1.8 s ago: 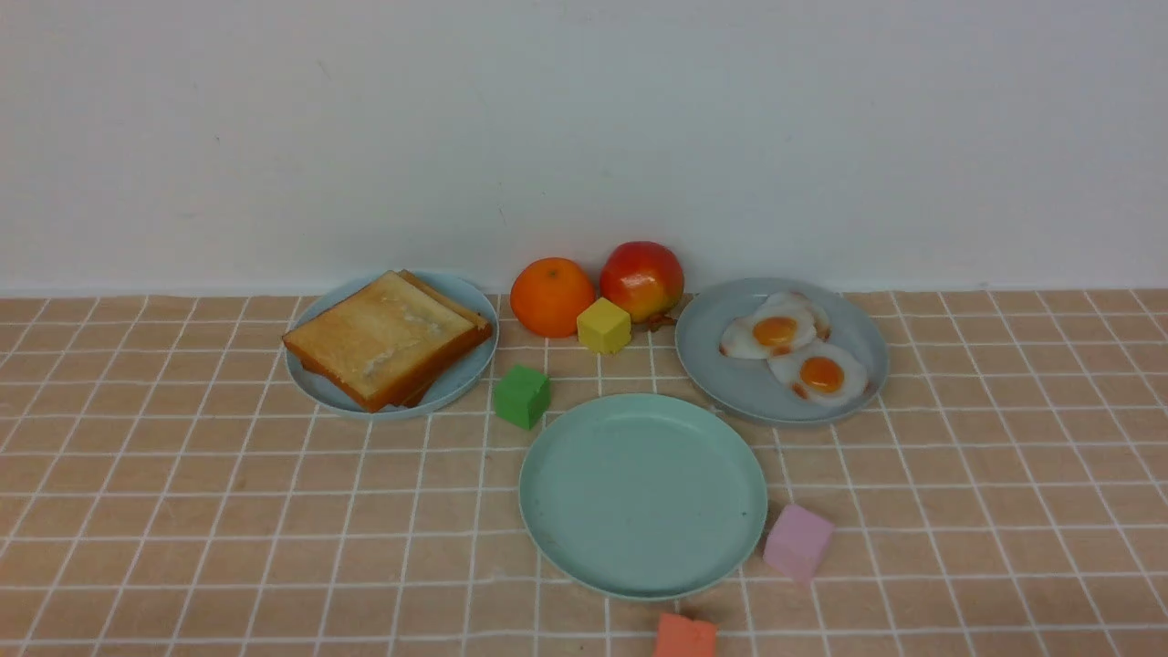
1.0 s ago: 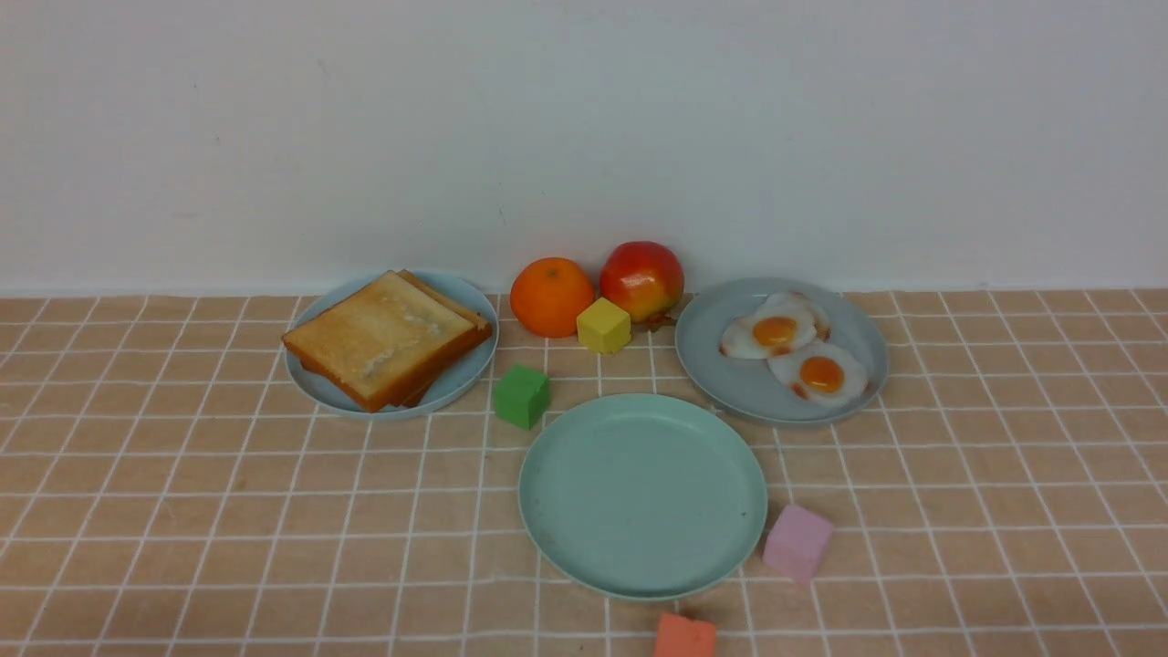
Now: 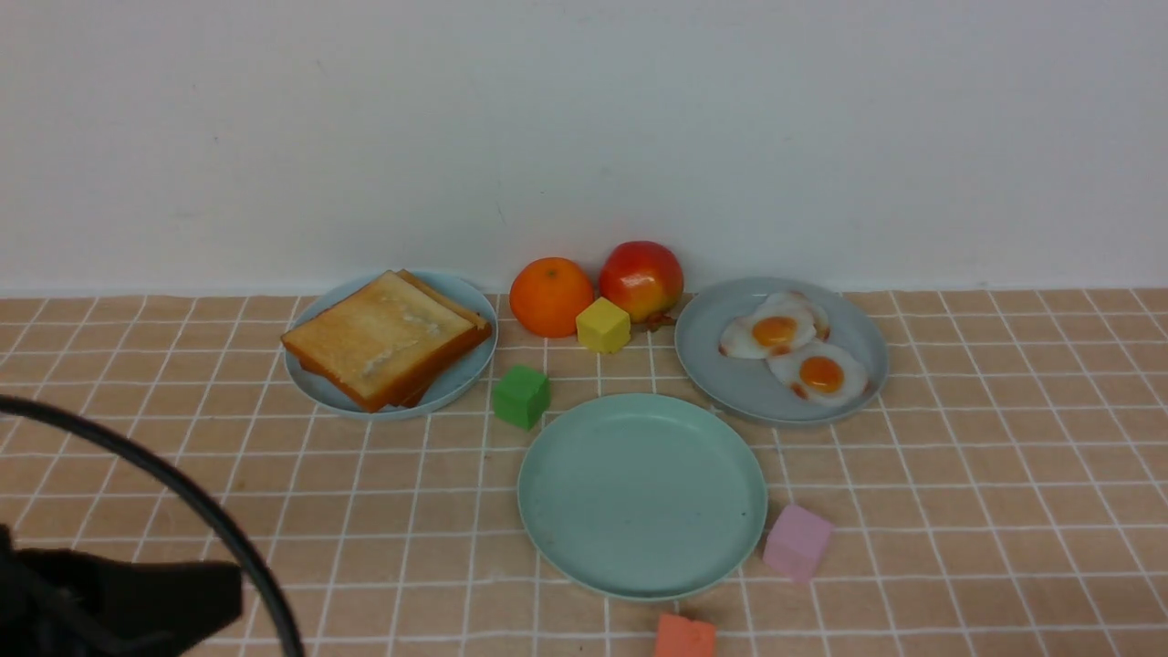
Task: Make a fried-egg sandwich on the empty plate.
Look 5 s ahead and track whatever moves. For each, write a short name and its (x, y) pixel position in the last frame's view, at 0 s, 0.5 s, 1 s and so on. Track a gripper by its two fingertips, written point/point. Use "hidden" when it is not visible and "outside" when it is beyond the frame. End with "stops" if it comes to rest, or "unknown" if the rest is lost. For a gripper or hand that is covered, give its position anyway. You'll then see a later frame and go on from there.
toast slice: (380, 339) (380, 339) (380, 339) (380, 339) (382, 337) (431, 317) (561, 362) (648, 482) (651, 502) stops
robot's left gripper: (206, 582)/(206, 582) (361, 499)/(361, 499) (374, 320)/(376, 321) (368, 337)/(412, 373) (384, 351)/(418, 380) (401, 302)/(411, 311) (644, 422)/(654, 436) (660, 499)/(668, 514) (671, 469)/(701, 525) (666, 285)/(666, 285) (311, 483)/(311, 483)
robot's right gripper: outside outside outside outside outside outside outside outside outside (1073, 508)/(1128, 502) (863, 340)/(907, 344)

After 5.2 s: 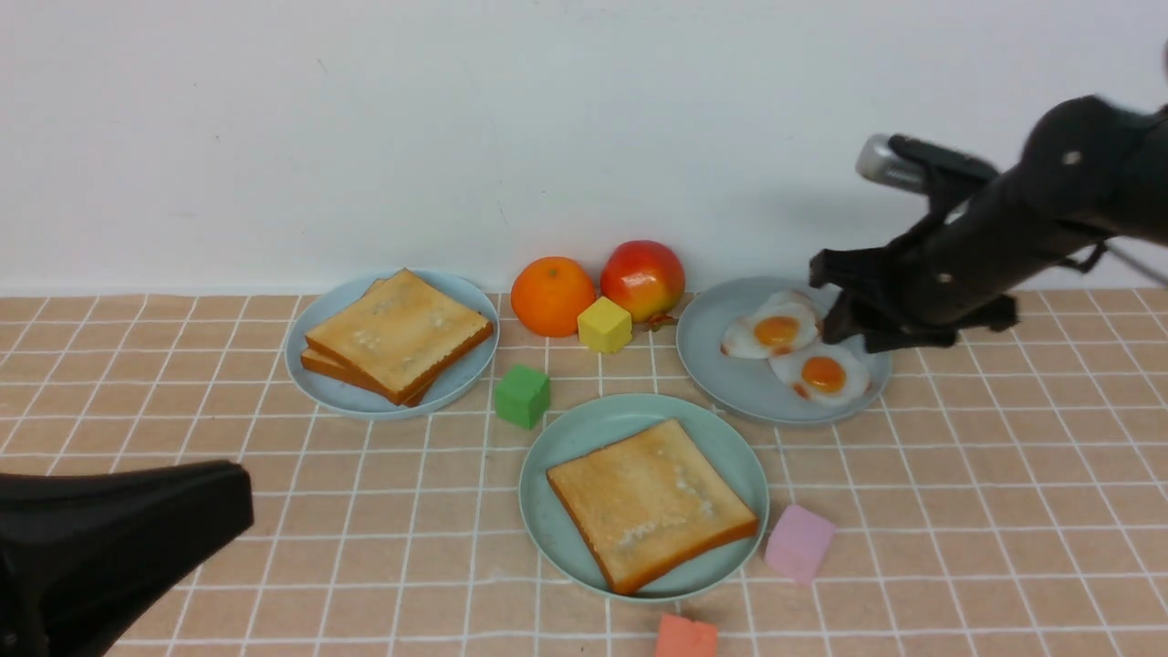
fried egg: (768, 334) (768, 334) (767, 333) (765, 332) (763, 330) (759, 327) (756, 325) (769, 310) (686, 435) (658, 473) (650, 480)
robot's left gripper: (243, 490)/(243, 490) (242, 487)/(242, 487) (242, 487)/(242, 487) (242, 487)/(242, 487) (242, 487)/(242, 487) (241, 487)/(242, 487) (241, 486)/(242, 487) (234, 478)/(237, 480) (203, 460)/(206, 463) (201, 459)/(207, 463) (215, 464)/(222, 469)
robot's right gripper: (822, 331)/(859, 340) (803, 311)/(834, 327) (788, 310)/(817, 327) (784, 324)/(813, 341) (782, 323)/(811, 341) (786, 322)/(808, 337) (793, 319)/(799, 324) (805, 282)/(812, 285) (732, 426)/(740, 427) (674, 449)/(682, 451) (670, 469)/(709, 479)

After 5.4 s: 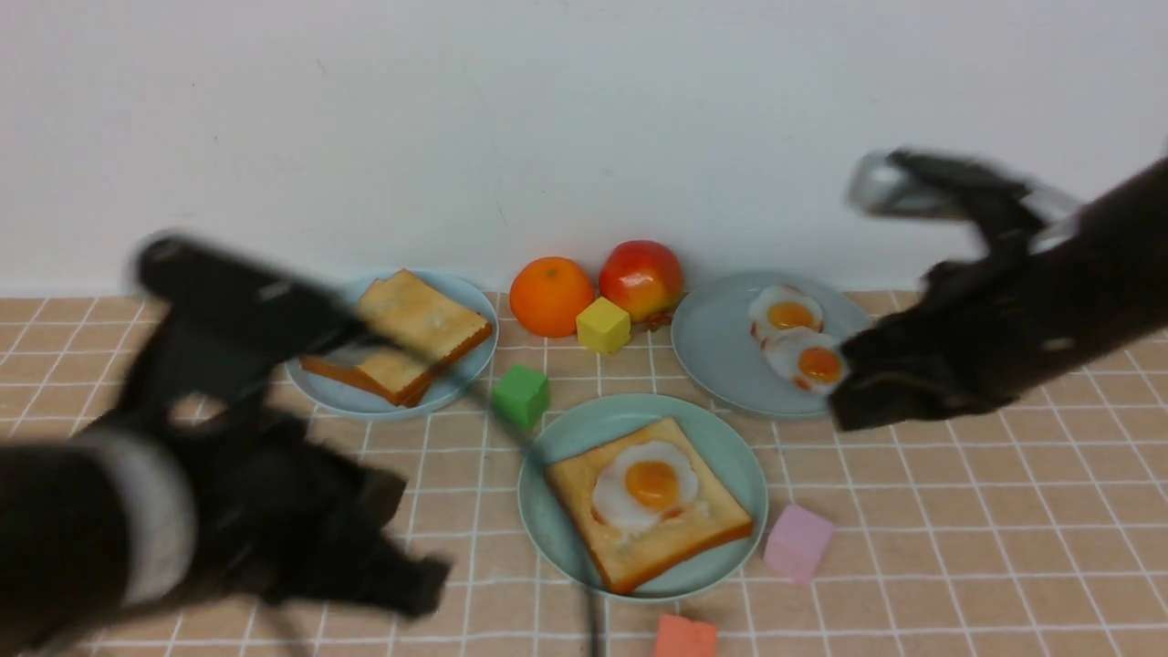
toast slice: (398, 336) (398, 336) (398, 335) (397, 328) (433, 329) (602, 427) (630, 464) stops
robot's left gripper: (375, 497)/(375, 497) (371, 362)/(371, 362) (404, 340)/(449, 369) (415, 354)/(446, 377) (422, 293)/(432, 300) (640, 474)/(649, 485) (652, 495)/(659, 506) (645, 503)/(664, 532) (666, 373)/(690, 392) (263, 452)/(263, 452) outside
robot's right gripper: (819, 415)/(838, 414) (1103, 362)/(1104, 362) outside (1149, 486)/(1154, 484) (1146, 497)/(1152, 495) outside outside outside outside outside outside

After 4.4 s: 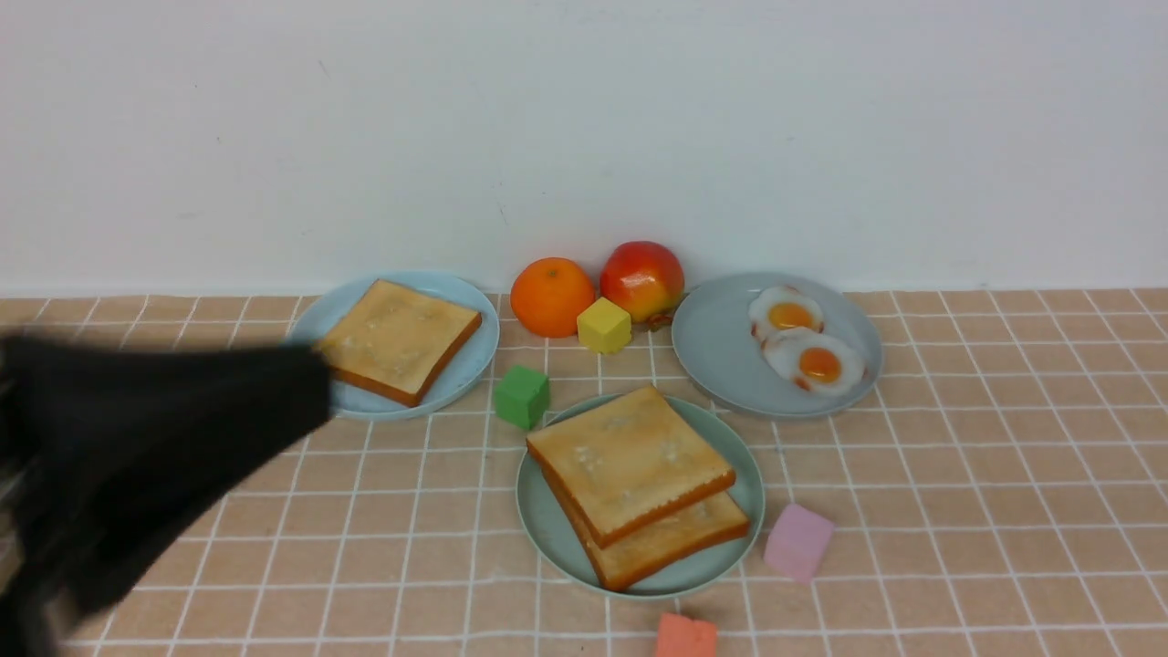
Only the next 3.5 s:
robot's left gripper: (331, 384)/(331, 384) (104, 654)/(104, 654) outside outside outside outside (48, 614)/(48, 614) outside

